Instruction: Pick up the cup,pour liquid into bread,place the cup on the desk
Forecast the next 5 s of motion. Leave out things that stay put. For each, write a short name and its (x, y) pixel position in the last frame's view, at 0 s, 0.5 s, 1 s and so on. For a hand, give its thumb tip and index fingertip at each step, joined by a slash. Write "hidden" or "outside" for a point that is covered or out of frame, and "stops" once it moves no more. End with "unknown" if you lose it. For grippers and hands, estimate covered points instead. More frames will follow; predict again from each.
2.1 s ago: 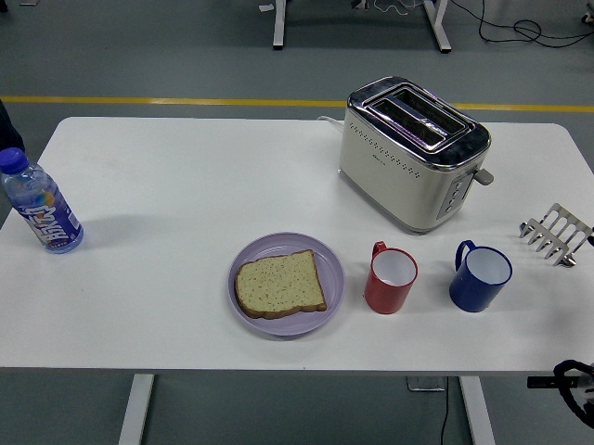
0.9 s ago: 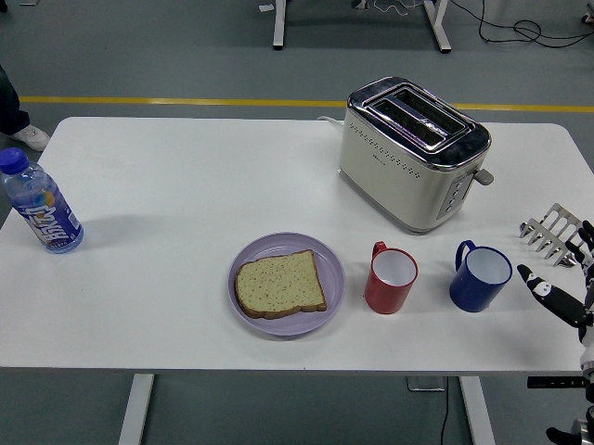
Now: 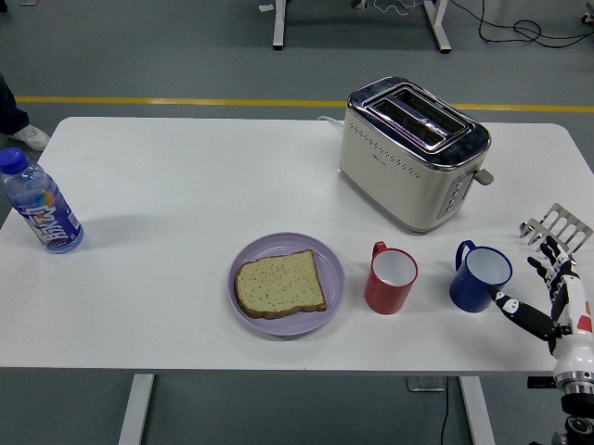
five-fingered robot hand: (488, 288)/(548, 238) (482, 290)/(538, 239) (474, 288)/(528, 239) (468, 282)/(519, 235) (465, 277)/(515, 232) (458, 278)/(509, 235) (456, 279)/(504, 238) (457, 278)/(501, 239) (459, 281)/(502, 244) (460, 283)/(502, 246) (459, 277)/(501, 242)

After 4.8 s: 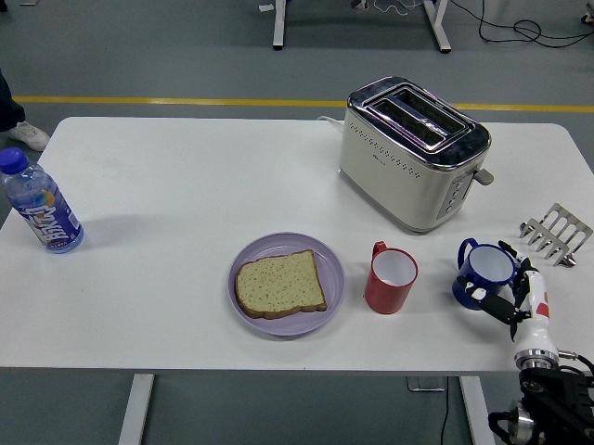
blue mug: (483, 275) (484, 273) (485, 273) (490, 270) (498, 264) (506, 250) (474, 224) (426, 206) (377, 197) (340, 193) (328, 212)
five-fingered robot hand: (459, 278)/(500, 243) (459, 275)/(502, 241) (463, 272)/(506, 248) (470, 266)/(516, 252) (482, 259)/(527, 250) (491, 242)/(534, 232) (447, 222)/(482, 188) (399, 218)/(427, 172) (351, 222)/(366, 166) (325, 223)/(321, 164) (322, 242)/(300, 186)

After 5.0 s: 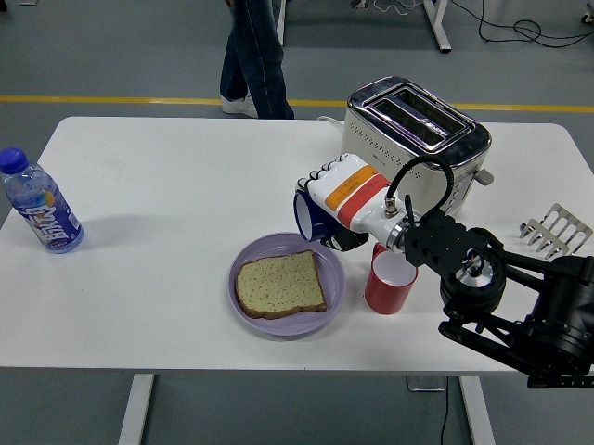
blue mug: (328, 212) (341, 210) (319, 210) (350, 181) (439, 136) (529, 125) (565, 154) (560, 189) (549, 213) (538, 235) (524, 250)
five-fingered robot hand: (322, 242)/(300, 186) (340, 237)/(309, 185) (310, 242)/(294, 183) (330, 201)/(344, 142) (419, 138)/(455, 95) (513, 120)/(558, 88) (549, 149)/(591, 122) (544, 186)/(591, 161) (527, 211)/(576, 187) (515, 232)/(561, 207) (501, 245)/(545, 222)

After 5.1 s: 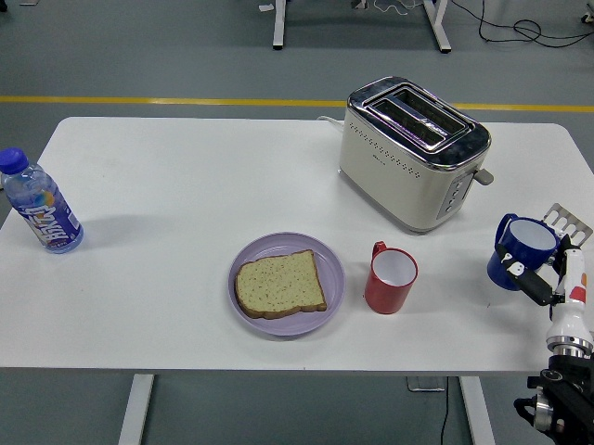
blue mug: (522, 252) (511, 261) (501, 266) (487, 268) (481, 268) (481, 271) (479, 274) (478, 276) (479, 279) stops
five-fingered robot hand: (498, 248)/(542, 225) (487, 256)/(529, 232) (477, 261)/(518, 238) (462, 265)/(503, 241) (456, 265)/(496, 240) (457, 268)/(496, 241) (454, 271)/(493, 244) (453, 274)/(492, 247) (453, 280)/(495, 253) (451, 286)/(496, 259) (451, 288)/(497, 261)

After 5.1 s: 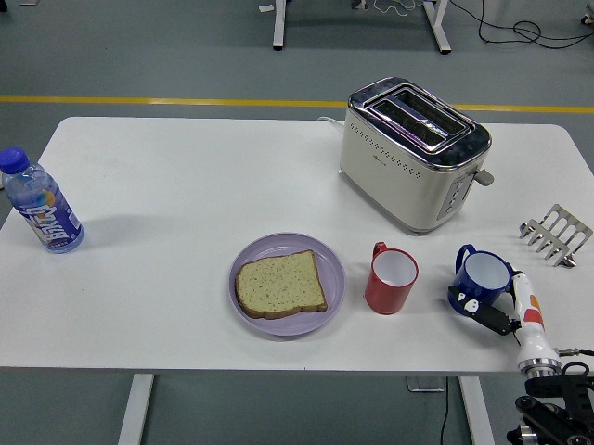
five-fingered robot hand: (451, 288)/(497, 261) (451, 288)/(497, 259) (453, 288)/(498, 252) (454, 291)/(499, 245) (455, 295)/(503, 242) (455, 293)/(504, 237) (455, 283)/(506, 224) (459, 259)/(518, 194) (484, 216)/(555, 156) (544, 189)/(592, 156) outside

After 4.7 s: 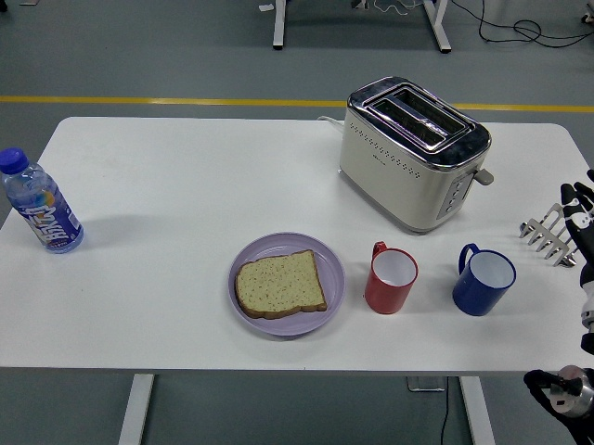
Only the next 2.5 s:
five-fingered robot hand: (565, 187)/(592, 159) outside outside (590, 200)/(592, 176) stops

